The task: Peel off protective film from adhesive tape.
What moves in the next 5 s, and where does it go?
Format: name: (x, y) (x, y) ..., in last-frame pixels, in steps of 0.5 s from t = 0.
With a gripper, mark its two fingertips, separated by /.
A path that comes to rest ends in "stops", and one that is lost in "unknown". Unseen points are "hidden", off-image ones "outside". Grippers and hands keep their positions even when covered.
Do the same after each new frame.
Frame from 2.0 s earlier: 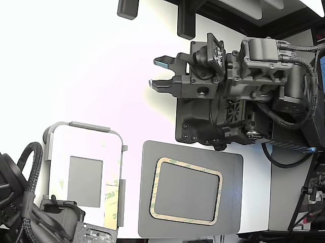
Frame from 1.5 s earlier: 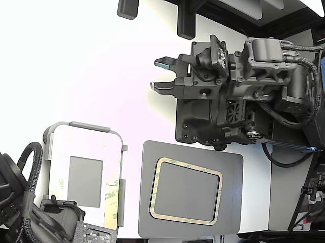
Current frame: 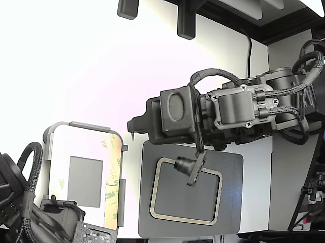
right gripper: (128, 127)/(133, 137) (116, 153)/(122, 162) (107, 173)/(115, 180) (101, 188)/(109, 193) (94, 202)/(103, 206) (91, 209)/(100, 212) (91, 211)/(100, 214) stops

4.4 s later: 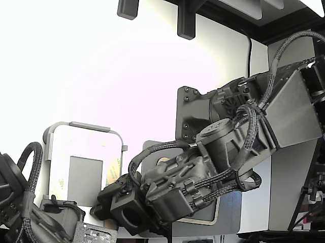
right gripper: (91, 212)/(100, 215) (91, 213)/(100, 215) (92, 213)/(101, 215) (92, 214)/(101, 216) (93, 215)/(102, 217) (94, 216)/(103, 218) (95, 216)/(104, 218) (95, 219)/(104, 221) (95, 222)/(104, 224) (95, 225)/(104, 226) (97, 228)/(105, 228)

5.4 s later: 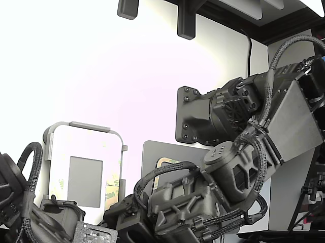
right gripper: (97, 228)/(106, 229) (96, 225)/(105, 227) (96, 223)/(104, 225) (97, 222)/(105, 224) (98, 221)/(106, 223) (99, 220)/(106, 222) (101, 218)/(107, 220) (99, 217)/(106, 219) (96, 215)/(104, 218) (94, 213)/(103, 216) (120, 184)/(126, 188)

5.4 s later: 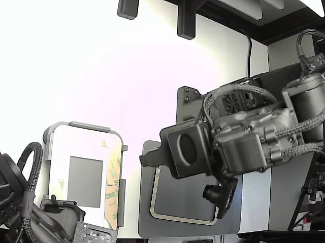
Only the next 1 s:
right gripper: (140, 160)/(145, 165) (144, 101)/(144, 116) (147, 53)/(143, 76)

